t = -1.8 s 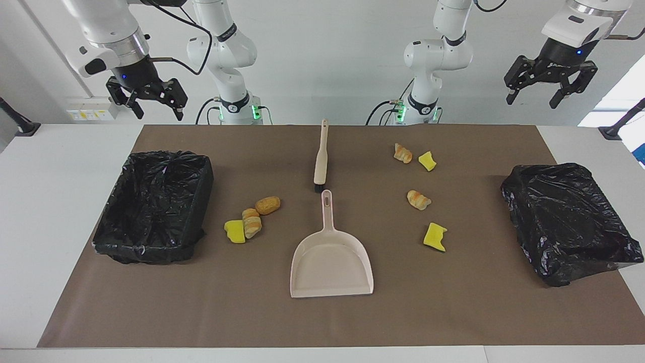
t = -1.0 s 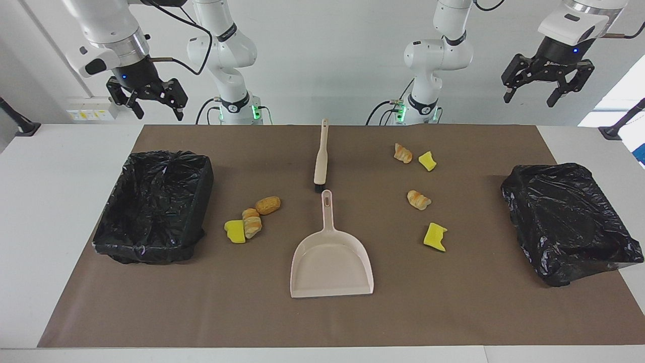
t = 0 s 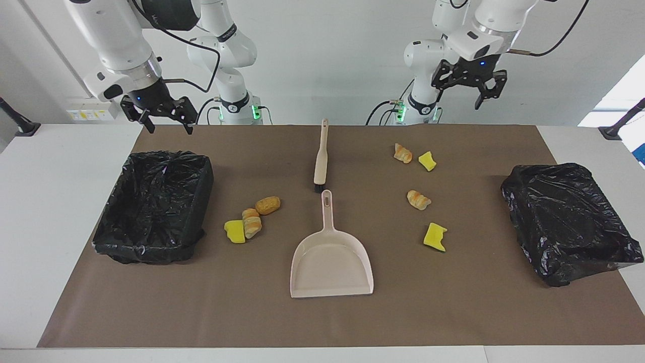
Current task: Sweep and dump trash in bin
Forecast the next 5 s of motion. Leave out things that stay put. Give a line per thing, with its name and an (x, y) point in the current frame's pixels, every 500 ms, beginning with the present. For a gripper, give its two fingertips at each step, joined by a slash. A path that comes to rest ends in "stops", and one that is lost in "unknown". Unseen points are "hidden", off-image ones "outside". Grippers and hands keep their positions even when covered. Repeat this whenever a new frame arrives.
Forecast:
beige dustpan: (332, 258) (332, 258) (332, 258) (332, 258) (332, 258) (332, 258) (332, 258) (325, 260) (321, 251) (328, 202) (324, 187)
beige hand brush: (321, 159) (321, 159) (321, 159) (321, 159) hidden hidden hidden hidden (388, 142) (418, 133) (404, 147)
robot's left gripper: (442, 99)/(478, 106) (370, 109)/(399, 115) (331, 121)/(356, 125) (313, 129)/(337, 133) (313, 133)/(334, 137) (316, 136)/(331, 138) (325, 136)/(331, 137) (362, 128)/(369, 129) (395, 110)/(402, 109) (394, 115)/(399, 110) (378, 146)/(380, 140)
robot's right gripper: (154, 128)/(189, 130) (199, 179)/(233, 181) (248, 209)/(280, 212) (300, 213)/(330, 214) (309, 213)/(339, 212) (311, 214)/(339, 212) (322, 214)/(331, 213) (314, 217)/(324, 216) (300, 198)/(310, 195) (284, 174)/(291, 167) (281, 171)/(285, 163)

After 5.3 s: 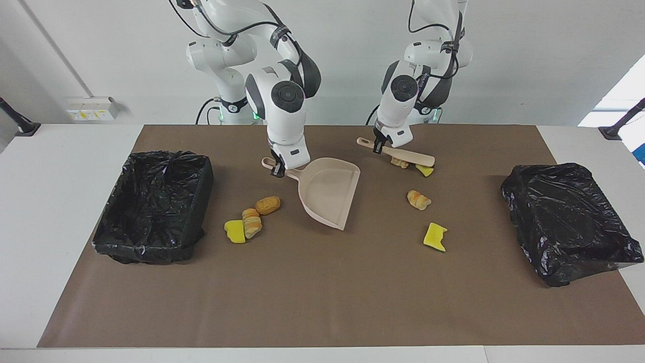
beige hand brush: (400, 153) (399, 157) (416, 185) (431, 195) (451, 209) (421, 196) (389, 187) (338, 171) (345, 168) (380, 151) (379, 148)
small toy croissant: (400, 159) (399, 163) (402, 196) (402, 197) (402, 197) (391, 187) (374, 175) (359, 157) stops
small yellow sponge piece: (424, 167) (423, 171) (429, 206) (430, 207) (431, 206) (408, 194) (389, 185) (366, 173) stops
striped toy croissant: (418, 200) (418, 200) (421, 212) (421, 213) (421, 213) (401, 206) (372, 196) (326, 174) (324, 174) (321, 170) (319, 166)
notched yellow sponge piece: (434, 237) (434, 237) (434, 237) (434, 237) (434, 237) (408, 225) (375, 217) (319, 202) (319, 200) (321, 193) (321, 188)
robot's left gripper: (375, 155)/(376, 149) (384, 178)/(386, 172) (390, 170)/(395, 165) (430, 184)/(437, 182) (448, 182)/(455, 184) (421, 171)/(428, 173) (373, 160)/(380, 161) (339, 146)/(346, 147) (351, 139)/(359, 140) (362, 129)/(368, 126) (357, 130)/(362, 127)

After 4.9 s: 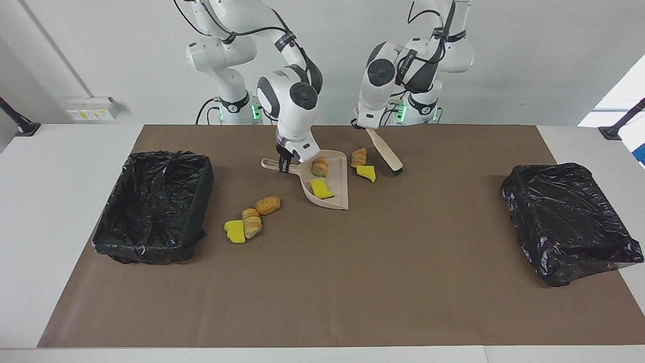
beige dustpan: (319, 177) (318, 177) (317, 176) (317, 176) (311, 178) (290, 174) (231, 174) (169, 176) (98, 167) (95, 174) (97, 175)
beige hand brush: (383, 147) (361, 152) (338, 155) (348, 155) (363, 138) (358, 134) (353, 138) stops
small toy croissant: (359, 157) (352, 161) (327, 163) (330, 163) (328, 164) (314, 159) (260, 159) (202, 163) (136, 157) (142, 166) (152, 174)
small yellow sponge piece: (366, 173) (355, 177) (328, 179) (330, 179) (327, 181) (304, 178) (242, 179) (178, 181) (116, 170) (125, 178) (140, 192)
striped toy croissant: (319, 166) (319, 166) (313, 168) (313, 168) (309, 169) (290, 164) (234, 161) (175, 163) (105, 155) (115, 162) (129, 168)
notched yellow sponge piece: (321, 189) (321, 188) (317, 188) (316, 188) (308, 190) (283, 186) (217, 185) (151, 187) (87, 177) (99, 187) (121, 192)
robot's left gripper: (360, 129)/(365, 126) (348, 130)/(354, 129) (331, 129)/(338, 130) (338, 131)/(345, 131) (358, 114)/(364, 114) (350, 116)/(357, 116) (344, 119)/(350, 119) (343, 121)/(351, 122) (339, 127)/(362, 130) (378, 132)/(407, 135) (440, 132)/(475, 135)
robot's right gripper: (281, 172)/(282, 165) (280, 171)/(281, 164) (280, 172)/(281, 164) (280, 172)/(281, 164) (275, 172)/(276, 165) (251, 160)/(255, 152) (170, 155)/(176, 147) (81, 145)/(90, 138) (35, 136)/(44, 129) (34, 150)/(41, 142) (35, 156)/(40, 146)

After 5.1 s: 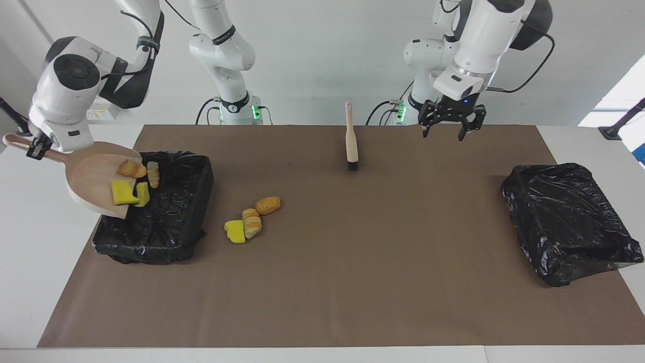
beige dustpan: (97, 175) (102, 166) (122, 150) (198, 181) (263, 205) (327, 230) (347, 237) (366, 244) stops
striped toy croissant: (131, 168) (142, 178) hidden (142, 178) stops
notched yellow sponge piece: (124, 193) (138, 202) stops
robot's left gripper: (449, 129)/(484, 132) (485, 114)/(524, 116) (496, 114)/(535, 115) (499, 114)/(538, 115) stops
robot's right gripper: (34, 155)/(39, 146) (20, 140)/(25, 130) (53, 115)/(61, 107) (158, 142)/(169, 137) (249, 157)/(259, 156) (331, 187)/(341, 187) (361, 199)/(370, 199) (355, 202)/(371, 202) (321, 174)/(352, 175) (314, 134)/(343, 134) (327, 116)/(352, 115)

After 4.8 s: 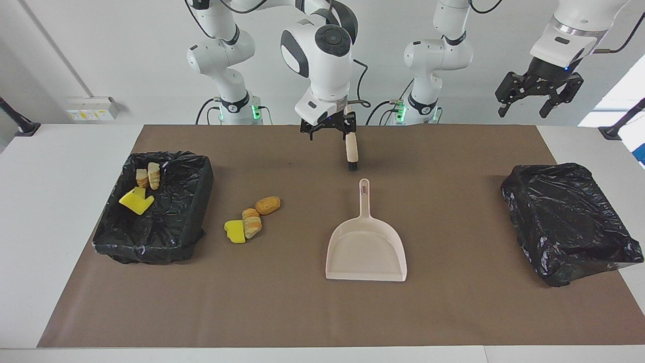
beige dustpan: (366, 245) (366, 245) (366, 245) (366, 245) (366, 245) (366, 245) (366, 245) (366, 245) (362, 247) (366, 248) (380, 216)
beige hand brush: (351, 139) (351, 139) (351, 139) (351, 139) (326, 141) (286, 155) (254, 178) (239, 209) (276, 193) (283, 189) (269, 177)
yellow sponge piece: (235, 231) (235, 231) (235, 231) (235, 231) (235, 231) (235, 231) (235, 231) (237, 229) (273, 211) (282, 206) (272, 196)
striped toy croissant: (251, 223) (251, 223) (251, 223) (251, 223) (251, 223) (251, 223) (251, 223) (254, 221) (289, 203) (297, 200) (296, 201)
oval brown bread roll: (267, 205) (267, 205) (267, 205) (267, 205) (267, 205) (267, 205) (267, 205) (269, 204) (301, 187) (308, 183) (309, 183)
robot's left gripper: (504, 114)/(542, 114) (498, 113)/(537, 114) (480, 115)/(520, 118) (475, 142)/(515, 146) (445, 189)/(485, 196) (389, 214)/(423, 221) (353, 208)/(382, 214) (356, 210)/(374, 213) (365, 212)/(375, 214) (400, 193)/(409, 198) (414, 166)/(420, 172)
robot's right gripper: (318, 123)/(345, 121) (337, 116)/(362, 115) (339, 123)/(361, 123) (347, 123)/(353, 124) (341, 120)/(348, 121) (274, 138)/(282, 139) (224, 170)/(232, 171) (230, 183)/(238, 183) (270, 166)/(278, 165) (254, 155)/(261, 155) (253, 145)/(260, 144)

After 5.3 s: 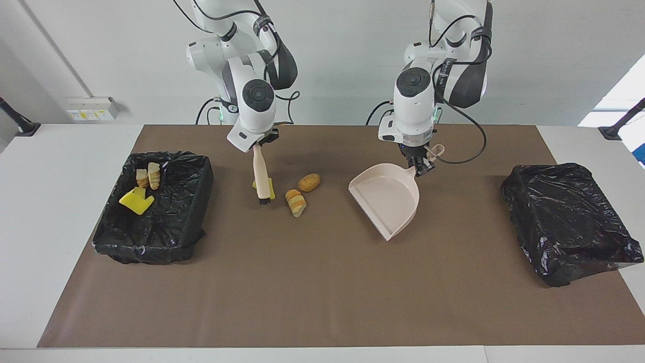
beige dustpan: (389, 195) (370, 182) (367, 181) (367, 181) (367, 181) (367, 181) (368, 181) (368, 181) (372, 179) (435, 178) (497, 176)
beige hand brush: (260, 169) (286, 173) (265, 176) (263, 182) (260, 190) (263, 193) (308, 178) (330, 163) (302, 159) (306, 155) (317, 151)
yellow sponge piece: (265, 189) (290, 194) (249, 218) (248, 216) (257, 212) (276, 211) (324, 201) (354, 194) (354, 192) (418, 189) (487, 188)
striped toy croissant: (295, 203) (313, 206) (313, 206) (313, 206) (313, 206) (315, 205) (338, 202) (372, 197) (375, 196) (440, 197) (510, 195)
oval brown bread roll: (309, 183) (312, 182) (312, 181) (312, 181) (312, 181) (313, 181) (327, 179) (369, 179) (368, 179) (433, 178) (496, 174)
robot's left gripper: (414, 159)/(418, 166) (396, 165)/(399, 171) (392, 165)/(396, 171) (392, 165)/(396, 171) (392, 165)/(396, 171) (392, 165)/(396, 171) (393, 165)/(397, 171) (393, 165)/(397, 171) (406, 169)/(409, 177) (468, 166)/(472, 174) (563, 156)/(572, 164)
robot's right gripper: (269, 150)/(276, 149) (282, 148)/(289, 147) (261, 153)/(269, 152) (255, 161)/(263, 160) (221, 173)/(229, 173) (264, 166)/(271, 165) (307, 151)/(313, 149) (318, 136)/(325, 134) (278, 141)/(285, 141) (302, 131)/(309, 130) (316, 130)/(323, 129)

